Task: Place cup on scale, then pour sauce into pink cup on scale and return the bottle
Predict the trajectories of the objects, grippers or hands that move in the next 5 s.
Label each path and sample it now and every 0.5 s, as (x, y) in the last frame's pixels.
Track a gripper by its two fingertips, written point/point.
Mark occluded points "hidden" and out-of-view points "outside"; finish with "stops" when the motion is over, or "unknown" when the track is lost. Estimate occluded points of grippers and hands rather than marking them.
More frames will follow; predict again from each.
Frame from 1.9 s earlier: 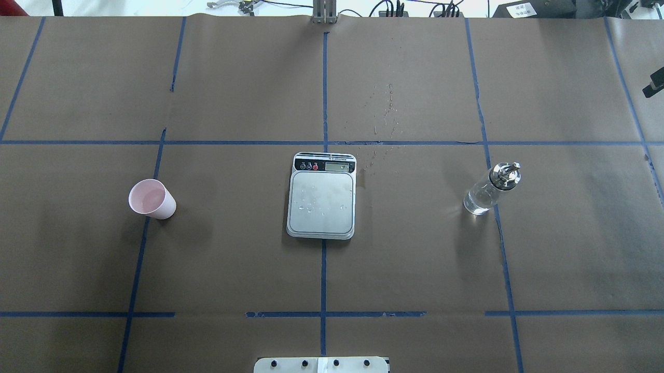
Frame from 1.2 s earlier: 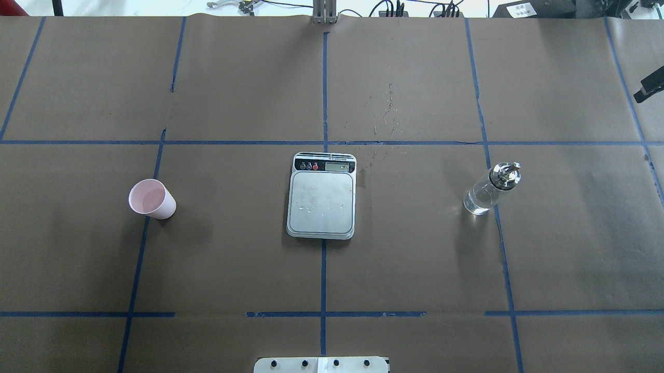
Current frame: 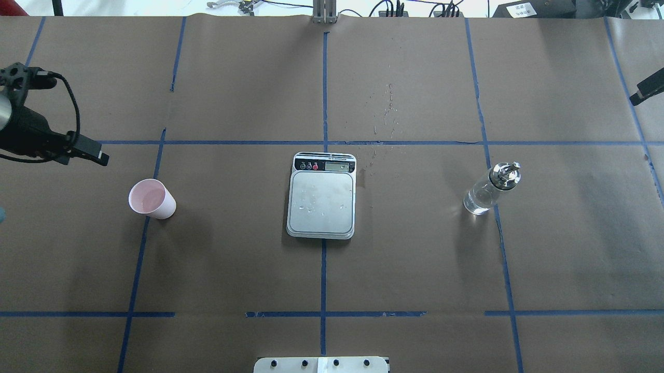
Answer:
pink cup: (153, 199) (153, 199) (153, 199) (153, 199) (181, 193) (250, 178) (296, 177) (312, 185) (316, 185) (320, 185) (322, 185)
robot's left gripper: (70, 162)/(107, 163) (107, 193)/(143, 193) (115, 198)/(147, 199) (125, 200)/(149, 200) (154, 191)/(155, 191) (229, 169)/(230, 169) (284, 184)/(286, 184) (295, 190)/(296, 190) (303, 187)/(305, 187) (299, 183)/(317, 178) (278, 158)/(297, 152)
robot's right gripper: (633, 102)/outside (630, 110)/(662, 102) (626, 114)/(658, 105) (625, 115)/(657, 107) (622, 116)/(654, 109) (619, 119)/(649, 113) (614, 122)/(644, 116) (613, 121)/(643, 116) (611, 123)/(640, 117) (597, 120)/(627, 115) (549, 138)/(582, 140)

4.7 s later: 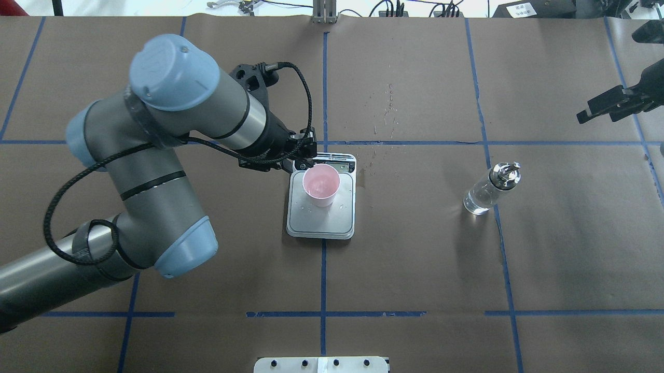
robot's left gripper: (291, 169)/(310, 164) (276, 156)/(294, 150) (273, 154)/(293, 148) (263, 150)/(282, 144) (242, 143)/(261, 137) stops
robot's right gripper: (579, 121)/(609, 119) (533, 149)/(568, 152) (487, 189)/(528, 192) (460, 227)/(503, 228) (467, 217)/(509, 220) (468, 208)/(507, 213) (468, 207)/(507, 211) (471, 205)/(511, 207) (472, 194)/(512, 196) (473, 186)/(513, 188) (470, 184)/(510, 185)

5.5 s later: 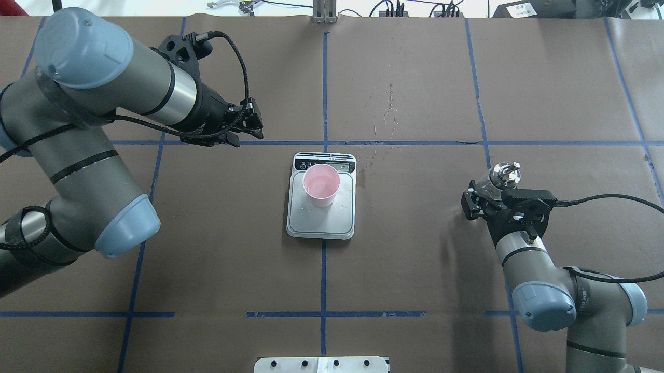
clear glass bottle with metal spout: (491, 189) (476, 172) (460, 159) (438, 151) (418, 146) (404, 154) (401, 151) (399, 143) (399, 138) (399, 138) (395, 147)
robot's left gripper: (238, 142)/(260, 134) (239, 141)/(260, 133) (236, 140)/(258, 132) (217, 135)/(238, 127) (194, 134)/(214, 127) (162, 132)/(182, 127) (155, 132)/(176, 129) stops
robot's right gripper: (472, 183)/(511, 185) (461, 172)/(489, 171) (435, 153)/(465, 147) (419, 150)/(446, 138) (412, 149)/(434, 131) (403, 158)/(417, 139) (406, 152)/(409, 130) (407, 143)/(402, 122) (410, 137)/(398, 117) (408, 137)/(400, 116) (397, 154)/(408, 136)

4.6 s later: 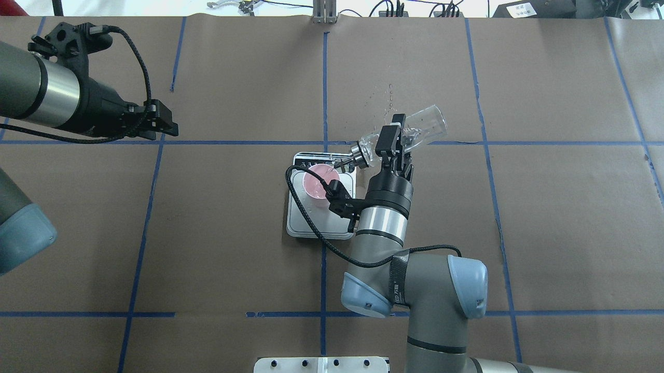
clear glass bottle with metal spout: (399, 138) (395, 148) (390, 157) (395, 165) (429, 166) (463, 166) (483, 170) (488, 177) stops
robot's left gripper: (155, 134)/(176, 130) (155, 134)/(176, 130) (156, 134)/(177, 130) (155, 135)/(177, 131) (146, 137)/(167, 134) (47, 137)/(69, 141) outside/(5, 152) outside stops
robot's right gripper: (407, 138)/(401, 117) (395, 157)/(408, 139) (366, 168)/(395, 161) (384, 157)/(415, 160) (433, 156)/(463, 163) (451, 156)/(480, 163) (471, 163)/(500, 170) (474, 174)/(501, 181) (475, 174)/(502, 181) (469, 173)/(508, 182) (467, 179)/(507, 187)

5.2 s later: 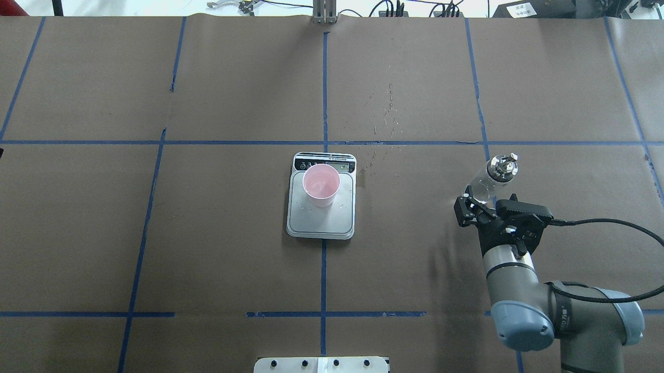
robot's right gripper: (470, 189)/(510, 196) (484, 213)/(526, 218) (521, 234)/(566, 237) (550, 229)/(597, 228) (587, 198)/(632, 192) (646, 142)/outside outside outside outside stops

